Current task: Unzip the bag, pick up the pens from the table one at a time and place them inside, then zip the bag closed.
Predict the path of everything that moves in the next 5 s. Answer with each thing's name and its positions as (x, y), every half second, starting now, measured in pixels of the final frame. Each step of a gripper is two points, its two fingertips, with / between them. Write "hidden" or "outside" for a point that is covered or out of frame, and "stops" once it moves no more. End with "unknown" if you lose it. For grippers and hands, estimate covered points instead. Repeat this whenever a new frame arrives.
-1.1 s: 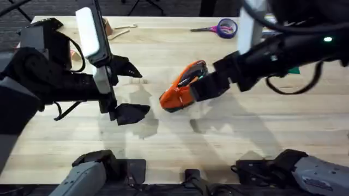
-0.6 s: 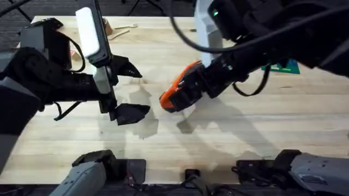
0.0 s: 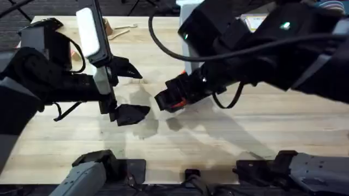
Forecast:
robot's left gripper: (142, 77)/(151, 105) (142, 77)/(151, 105) (142, 77)/(151, 105) (142, 77)/(151, 105) (142, 77)/(151, 105) (142, 77)/(151, 105) (142, 77)/(151, 105) (143, 79)/(151, 107) (150, 81)/(157, 104) (164, 81)/(167, 103) (172, 82)/(173, 104)
robot's right gripper: (166, 100)/(192, 90) (166, 96)/(193, 91) (171, 95)/(188, 92) (174, 93)/(182, 91) (173, 91)/(180, 90) (176, 91)/(176, 91) (176, 86)/(176, 86) (177, 84)/(177, 84) stops

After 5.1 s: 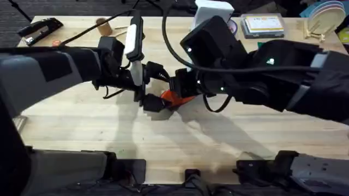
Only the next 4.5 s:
robot's left gripper: (172, 82)/(173, 101) (173, 90)/(173, 90) (173, 89)/(173, 90) (173, 89)/(173, 90) (173, 89)/(173, 90) (174, 90)/(174, 90) (174, 89)/(174, 89) (173, 90)/(173, 90) (173, 90)/(173, 90) (172, 79)/(174, 103)
robot's right gripper: (176, 83)/(176, 83) (176, 81)/(176, 81) (193, 73)/(193, 73) (207, 66)/(207, 66) (220, 63)/(220, 63) (223, 68)/(223, 68) (223, 61)/(224, 61) (235, 42)/(261, 48) (241, 44)/(268, 48) (242, 48)/(270, 50)

